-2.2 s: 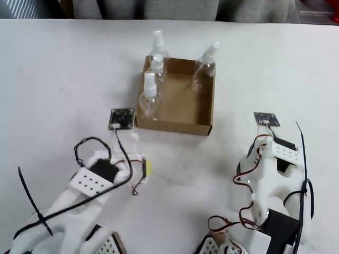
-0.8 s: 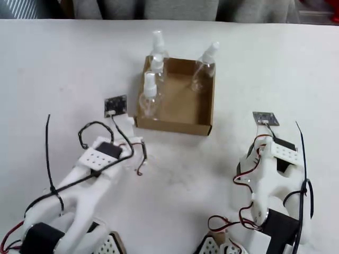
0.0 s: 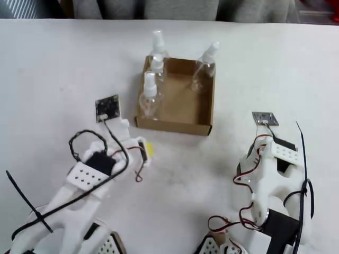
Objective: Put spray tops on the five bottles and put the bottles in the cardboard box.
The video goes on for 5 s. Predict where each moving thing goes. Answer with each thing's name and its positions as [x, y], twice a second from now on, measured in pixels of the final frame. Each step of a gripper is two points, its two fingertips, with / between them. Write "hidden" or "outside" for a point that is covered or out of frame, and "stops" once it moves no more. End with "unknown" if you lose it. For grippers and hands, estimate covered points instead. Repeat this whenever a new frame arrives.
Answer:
white spray top: [141, 154] [142, 153] [143, 152] [147, 145] [151, 134] [151, 134] [151, 134] [151, 134] [151, 134] [153, 134] [155, 133]
left gripper: [133, 153]/[150, 148] [136, 153]/[152, 149] [138, 153]/[154, 149] [140, 151]/[156, 147] [143, 148]/[159, 144] [146, 149]/[164, 145] [142, 145]/[157, 139] [142, 142]/[157, 137] [145, 138]/[160, 133] [148, 136]/[162, 130] [152, 134]/[166, 129]

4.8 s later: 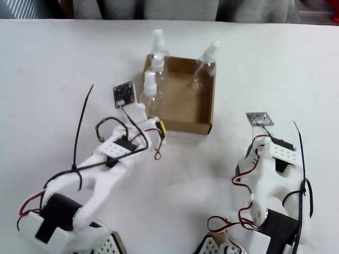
white spray top: [154, 134] [156, 133] [156, 132] [156, 132] [156, 132] [155, 133] [155, 133] [150, 134] [137, 135] hidden hidden
left gripper: [149, 134]/[164, 129] [155, 134]/[170, 129] [156, 137]/[170, 136] [148, 142]/[162, 142] [141, 137]/[156, 130] [145, 137]/[160, 131] [149, 137]/[163, 132] [149, 138]/[160, 136] [136, 140]/[146, 140] [129, 144]/[144, 145] [125, 144]/[141, 145]

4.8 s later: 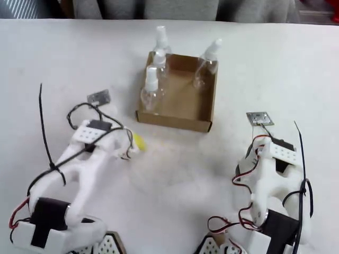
white spray top: hidden hidden hidden hidden hidden hidden hidden hidden [108, 116] [90, 95] [69, 39]
clear plastic bottle: [242, 186] [242, 186] [242, 186] [242, 186] [242, 186] [242, 186] [242, 186] [242, 186] hidden [192, 107] [161, 135]
left gripper: [126, 147]/[144, 148] [122, 140]/[137, 139] [122, 138]/[136, 136] [124, 130]/[137, 127] [125, 130]/[137, 127] [125, 131]/[137, 127] [123, 129]/[134, 126] [117, 132]/[128, 130] [110, 128]/[120, 128] [87, 96]/[100, 93] [60, 32]/[84, 28]
right gripper: [236, 177]/[256, 180] [236, 177]/[256, 180] [236, 177]/[256, 180] [236, 177]/[256, 180] [236, 177]/[256, 180] [236, 177]/[256, 180] [236, 177]/[256, 180] [241, 168]/[261, 171] [228, 144]/[251, 142] [182, 104]/[211, 100] [142, 130]/[166, 118]

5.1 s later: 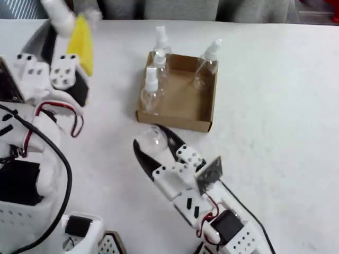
white spray top: [65, 26] [154, 43] [155, 59] [154, 64] [156, 76] [155, 99] [148, 119] [148, 130] [152, 134] [155, 132] [156, 130]
clear plastic bottle: [154, 141] [154, 143] [154, 143] [154, 144] [155, 145] [155, 148] [155, 151] [154, 152] [154, 151] [155, 149] [157, 148]
left gripper: [55, 19]/[81, 14] [147, 30]/[173, 36] [148, 49]/[171, 56] [147, 54]/[170, 61] [148, 68]/[170, 75] [147, 94]/[168, 99] [142, 113]/[161, 120] [142, 125]/[161, 131] [146, 131]/[169, 141] [146, 132]/[178, 149] [146, 133]/[178, 153]
right gripper: [135, 139]/[157, 125] [135, 142]/[156, 127] [135, 142]/[158, 128] [135, 143]/[158, 128] [136, 146]/[158, 129] [138, 150]/[159, 131] [139, 154]/[160, 134] [136, 152]/[159, 137] [135, 148]/[160, 135] [137, 146]/[162, 132] [139, 144]/[163, 130]

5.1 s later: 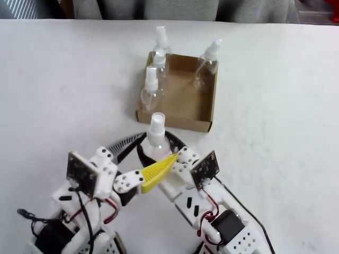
white spray top: [157, 129] [162, 126] [189, 111] [222, 91] [228, 80] [216, 75] [205, 69] [203, 69] [204, 70] [205, 71] [209, 72]
clear plastic bottle: [157, 148] [163, 144] [184, 126] [210, 103] [215, 93] [206, 90] [198, 88] [198, 88] [199, 88] [200, 88] [202, 89]
left gripper: [146, 133]/[178, 153] [128, 135]/[164, 156] [110, 135]/[136, 148] [91, 135]/[104, 138] [85, 137]/[93, 136] [88, 141]/[96, 141] [91, 145]/[98, 146] stops
right gripper: [139, 144]/[164, 130] [144, 139]/[170, 128] [167, 118]/[197, 112] [195, 92]/[228, 94] [202, 80]/[234, 84] [194, 78]/[223, 79] [186, 76]/[211, 74] [186, 76]/[209, 75] [187, 77]/[210, 76] [188, 78]/[211, 78] [191, 79]/[215, 78]

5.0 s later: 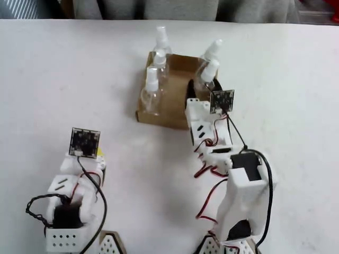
white spray top: [209, 72] [212, 77] [213, 74] [215, 77] [218, 76] stops
clear plastic bottle: [202, 89] [204, 92] [204, 91] [203, 91] [192, 92] [186, 92] stops
right gripper: [191, 79]/[215, 78] [192, 83]/[217, 82] [193, 80]/[218, 79] [193, 83]/[225, 83] [195, 82]/[228, 85] [198, 83]/[230, 87] [202, 86]/[232, 91] [202, 89]/[230, 98] [185, 92]/[215, 100] [169, 96]/[200, 103] [173, 89]/[200, 100]

